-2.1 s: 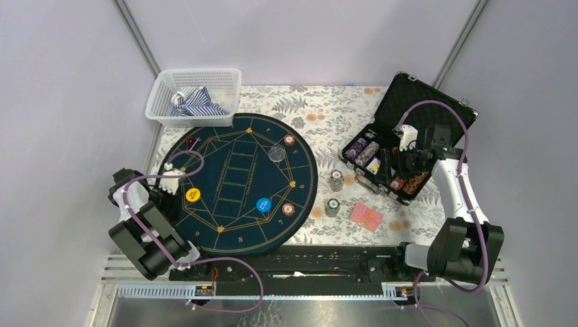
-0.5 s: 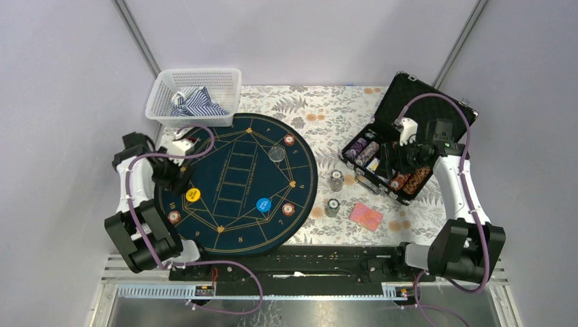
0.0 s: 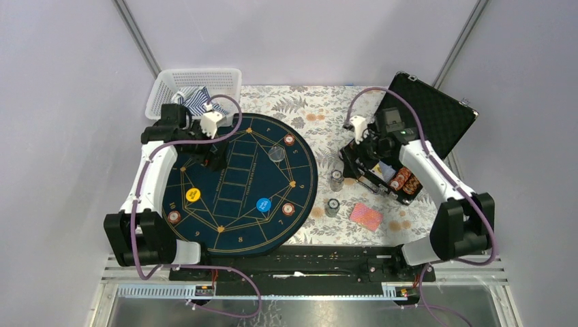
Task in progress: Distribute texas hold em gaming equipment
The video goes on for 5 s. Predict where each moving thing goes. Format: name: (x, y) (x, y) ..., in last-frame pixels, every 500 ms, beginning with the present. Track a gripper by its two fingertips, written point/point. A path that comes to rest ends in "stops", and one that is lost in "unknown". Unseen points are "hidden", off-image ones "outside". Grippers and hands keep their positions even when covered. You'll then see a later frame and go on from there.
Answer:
left gripper: (201, 163)/(221, 170) (202, 158)/(225, 159) (202, 158)/(225, 159) (202, 158)/(225, 159) (202, 159)/(225, 160) (202, 159)/(225, 160) (201, 161)/(224, 162) (200, 161)/(223, 162) (188, 160)/(211, 158) (167, 153)/(189, 148) (163, 153)/(185, 150)
right gripper: (350, 177)/(369, 169) (332, 183)/(350, 171) (332, 182)/(345, 172) (332, 180)/(344, 173) (332, 183)/(348, 173) (330, 189)/(347, 177) (332, 194)/(348, 181) (332, 189)/(342, 181) (316, 171)/(327, 166) (268, 169)/(279, 173) (250, 180)/(263, 184)

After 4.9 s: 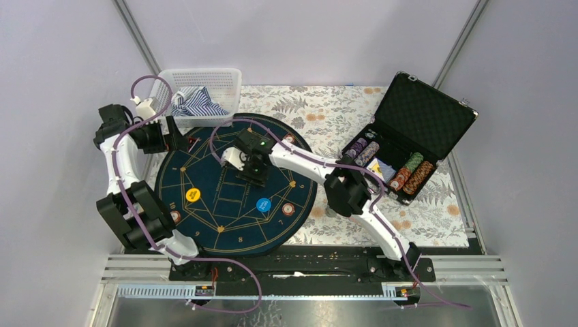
purple poker chip stack: hidden hidden (255, 176) (255, 176) hidden hidden hidden hidden hidden (296, 149) (296, 149)
left gripper: (163, 154)/(184, 150) (166, 151)/(188, 149) (180, 150)/(203, 151) (232, 164)/(250, 169) (248, 175)/(262, 180) (253, 171)/(265, 176) (265, 158)/(276, 164) (277, 146)/(287, 152) (284, 146)/(294, 152) (290, 147)/(301, 153) (281, 143)/(296, 152)
right gripper: (250, 182)/(263, 185) (245, 172)/(261, 179) (265, 159)/(284, 164) (336, 163)/(356, 157) (357, 173)/(378, 169) stops

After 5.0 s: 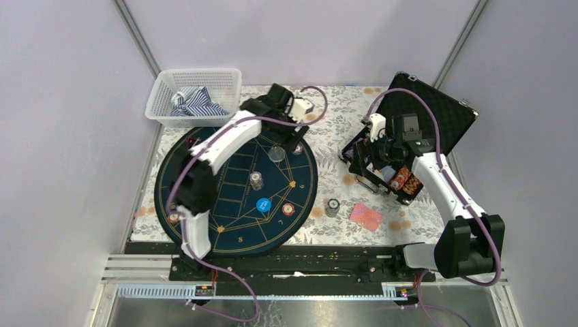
purple poker chip stack: (256, 181) (256, 181) (256, 181) (256, 181) hidden hidden (277, 216) stops
purple poker chip stack: (257, 184) (257, 184) (257, 184) (257, 184) hidden hidden hidden hidden (257, 184) (257, 184) (242, 184)
left gripper: (280, 143)/(295, 152) (247, 179)/(261, 189) (249, 178)/(263, 185) (252, 182)/(264, 188) (259, 199)/(270, 206) (269, 214)/(280, 221) (272, 214)/(283, 220) (262, 201)/(275, 211) (252, 185)/(265, 195) (250, 182)/(262, 189) (235, 182)/(246, 187)

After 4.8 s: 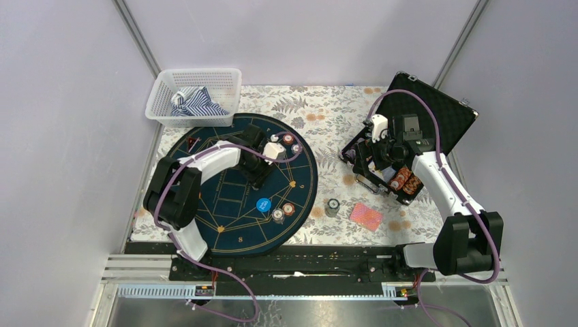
purple poker chip stack: (257, 184) (207, 184) (165, 189) (166, 201) (169, 204) stops
left gripper: (251, 182)/(262, 188) (201, 183)/(213, 185) (159, 189)/(172, 188) (160, 201)/(172, 200) (163, 205)/(176, 204) (171, 196)/(187, 197) (182, 185)/(201, 187) (191, 175)/(213, 178) (191, 172)/(214, 175) (191, 169)/(214, 172) (190, 167)/(213, 169)
right gripper: (359, 173)/(380, 170) (359, 174)/(380, 170) (358, 175)/(379, 171) (358, 175)/(378, 171) (358, 175)/(378, 171) (353, 181)/(373, 174) (347, 189)/(366, 179) (342, 197)/(359, 185) (336, 201)/(352, 196) (331, 205)/(344, 207) (324, 207)/(336, 215)

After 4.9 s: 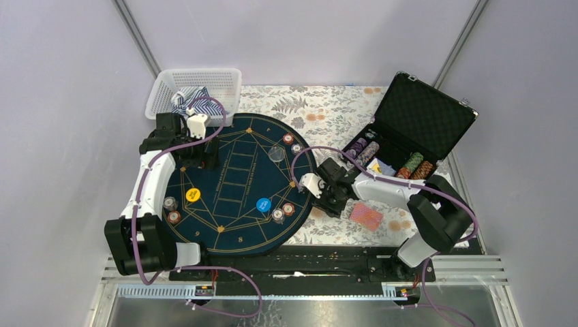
left gripper: (191, 167)/(214, 169) (184, 165)/(207, 166) (177, 164)/(200, 163) (172, 163)/(194, 161) (172, 163)/(194, 161) (174, 162)/(196, 160) (180, 162)/(203, 159) (187, 161)/(209, 157) stops
right gripper: (327, 209)/(339, 216) (304, 198)/(316, 205) (282, 188)/(293, 193) (262, 180)/(274, 185) (254, 179)/(273, 186) (248, 170)/(268, 179) (253, 173)/(271, 182) (258, 176)/(274, 185) (260, 176)/(275, 184) (262, 176)/(275, 182) (274, 169)/(285, 171)

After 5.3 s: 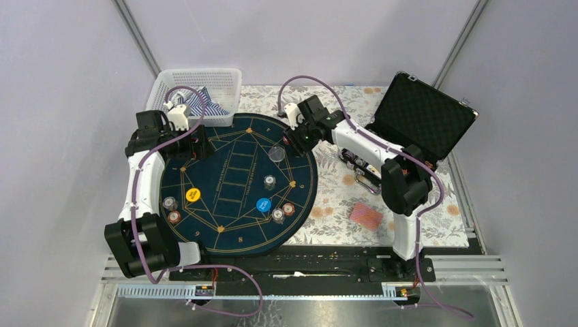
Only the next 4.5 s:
right gripper: (297, 154)/(308, 147) (296, 163)/(307, 155) (296, 164)/(308, 156) (282, 171)/(296, 172) (270, 176)/(285, 185) (267, 177)/(281, 185) (265, 178)/(278, 184) (262, 187)/(274, 192) (259, 212)/(271, 215) (258, 219)/(270, 223)

